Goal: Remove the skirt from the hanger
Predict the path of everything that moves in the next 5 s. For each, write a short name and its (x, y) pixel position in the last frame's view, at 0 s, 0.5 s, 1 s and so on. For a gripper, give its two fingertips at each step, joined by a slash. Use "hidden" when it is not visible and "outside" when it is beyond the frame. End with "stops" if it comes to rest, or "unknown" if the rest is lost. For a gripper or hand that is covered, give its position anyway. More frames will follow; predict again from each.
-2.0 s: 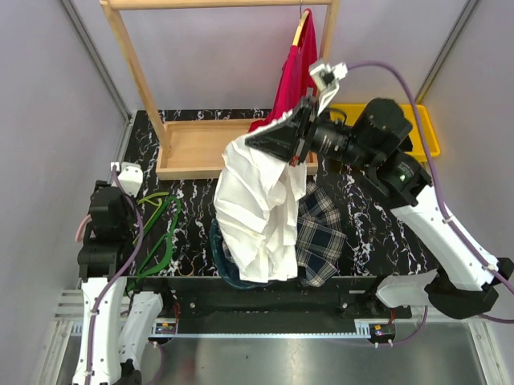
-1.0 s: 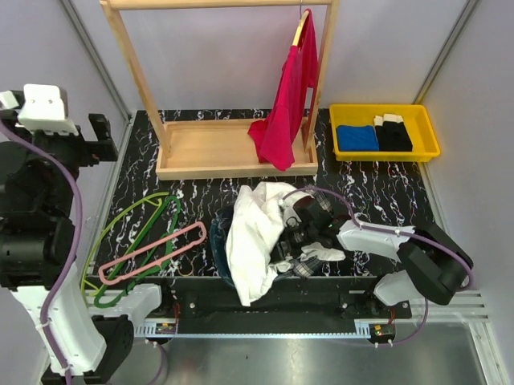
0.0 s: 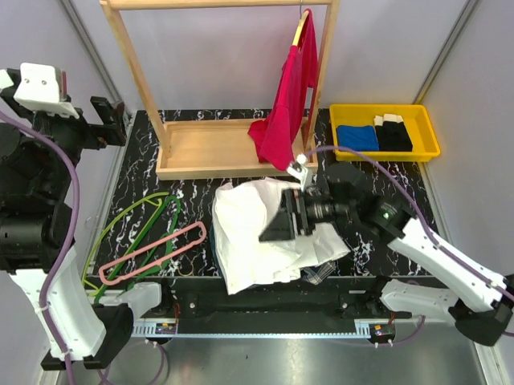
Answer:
white pleated skirt: (268, 233) (274, 245) (277, 242) (279, 245) (281, 245) (279, 243) stops
robot's left gripper: (72, 96)/(122, 101) (71, 86)/(122, 91) (178, 127)/(198, 140) (242, 214)/(249, 223) (250, 234)/(262, 242) (230, 176)/(242, 194) (198, 129)/(217, 155) (167, 113)/(193, 131) (165, 123)/(191, 141) (159, 129)/(186, 149) (157, 127)/(184, 145)
robot's right gripper: (261, 237)/(274, 234) (314, 293)/(320, 293) (272, 260)/(293, 261) (247, 217)/(264, 215) (257, 201)/(273, 200) (287, 92)/(317, 96) (275, 75)/(310, 78) (296, 76)/(297, 76) (290, 33)/(326, 41) (283, 32)/(314, 41) (293, 38)/(306, 42)

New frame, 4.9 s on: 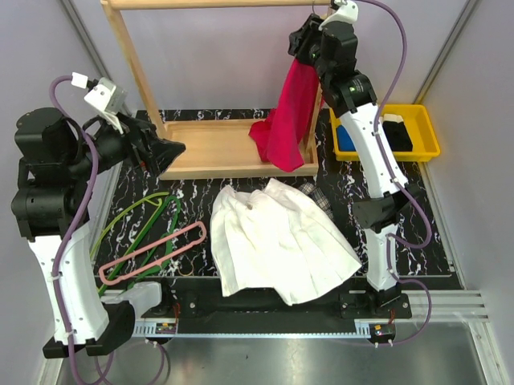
red shirt: (291, 104) (289, 103) (273, 97) (287, 106) (285, 104) (282, 101) (281, 97) (279, 93) (280, 91) (290, 103) (308, 139)
yellow wavy hanger: (310, 45) (299, 43) (279, 46) (291, 45) (289, 44) (287, 43) (288, 47) (287, 49) (286, 48) (292, 64) (309, 104)
robot's left gripper: (157, 127)/(184, 145) (159, 126)/(186, 142) (161, 120)/(187, 135) (163, 123)/(188, 137) (164, 131)/(189, 147) (165, 138)/(190, 154) (165, 140)/(190, 155) (164, 140)/(190, 155) (164, 140)/(190, 155) (164, 138)/(189, 154) (164, 116)/(189, 131)
robot's right gripper: (292, 38)/(305, 42) (274, 37)/(285, 37) (247, 70)/(266, 66) (267, 60)/(298, 60) (272, 60)/(294, 58) (269, 46)/(296, 43) (283, 37)/(289, 36) (280, 39)/(290, 38) (285, 41)/(287, 41) (288, 39)/(290, 38) (325, 115)/(327, 113)

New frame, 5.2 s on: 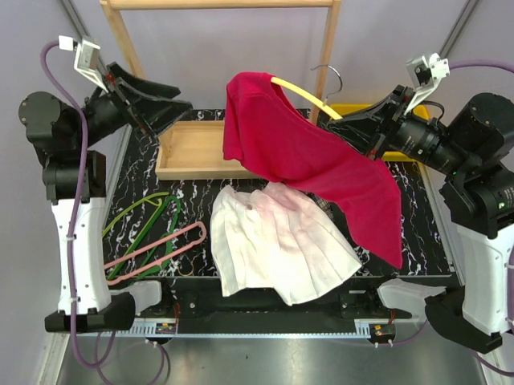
red shirt: (316, 159) (320, 142) (313, 157) (310, 161) (302, 164) (287, 168) (284, 178) (286, 186) (309, 191) (327, 204) (306, 206)
yellow wavy hanger: (319, 126) (347, 119) (337, 129) (326, 130) (328, 137) (334, 146) (333, 148) (335, 156) (363, 148) (361, 126) (296, 119)
robot's left gripper: (179, 90)/(190, 103) (182, 68)/(184, 90) (189, 66)/(191, 90) (219, 96)/(219, 115) (203, 96)/(203, 97) (165, 107)/(165, 108) (156, 124)/(156, 124) (160, 139)/(161, 139) (170, 146)/(170, 147) (243, 169)/(244, 171) (206, 117)/(222, 149)
robot's right gripper: (330, 123)/(332, 121) (363, 113)/(364, 110) (362, 124)/(362, 121) (341, 120)/(341, 118) (355, 139)/(355, 137) (363, 146)/(364, 144) (365, 143)/(366, 141) (374, 155)/(375, 153) (421, 154)/(423, 152) (395, 123)/(397, 121) (338, 114)/(340, 112)

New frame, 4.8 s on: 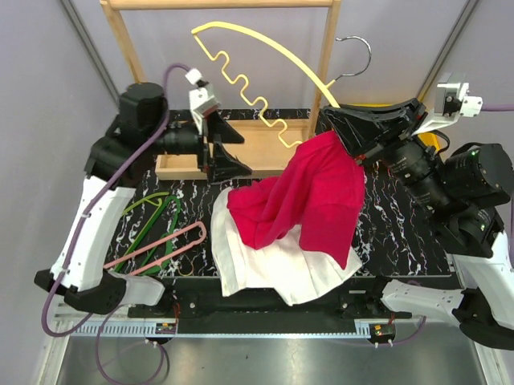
red shirt: (304, 201) (313, 220) (299, 226) (299, 220) (296, 218) (303, 225) (281, 193) (281, 194) (283, 196) (290, 212) (280, 209)
yellow wavy hanger: (296, 107) (297, 144) (264, 181) (256, 165) (253, 161) (247, 167) (216, 137) (214, 134) (211, 136) (184, 131) (155, 177)
robot's left gripper: (244, 142)/(251, 170) (145, 96)/(178, 136) (215, 76)/(212, 101) (233, 120)/(219, 144) (238, 124)/(226, 148) (231, 135)/(230, 136) (184, 107)/(183, 108) (182, 108)/(181, 110) (180, 107)/(180, 110) (144, 103)/(145, 104) (108, 181)/(109, 180)
robot's right gripper: (328, 106)/(331, 104) (335, 137)/(337, 135) (285, 172)/(287, 170) (280, 157)/(282, 155) (277, 152)/(278, 150) (278, 152)/(282, 148) (298, 170)/(322, 152) (281, 172)/(306, 157) (296, 189)/(296, 189) (339, 189)/(339, 189) (284, 176)/(284, 176)

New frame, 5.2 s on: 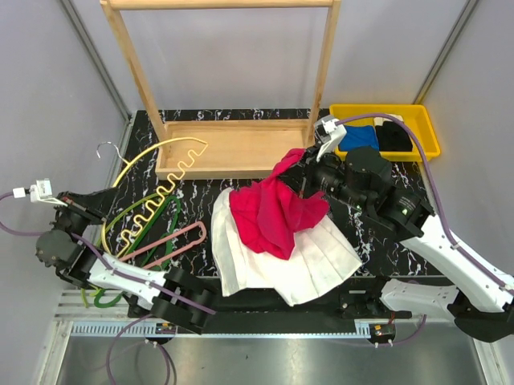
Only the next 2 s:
white pleated skirt: (278, 242) (278, 242) (279, 244) (271, 243) (264, 243)
red shirt: (276, 207) (277, 209) (279, 219) (272, 219) (267, 219)
yellow wavy hanger: (146, 192) (153, 226) stops
robot's left gripper: (114, 188)/(116, 187) (90, 186)/(102, 179) (123, 100)/(146, 104) (128, 111)/(151, 111) (128, 120)/(154, 121)
robot's right gripper: (278, 173)/(278, 173) (272, 178)/(275, 176) (255, 223)/(268, 219) (242, 247)/(260, 244) (269, 214)/(291, 206)

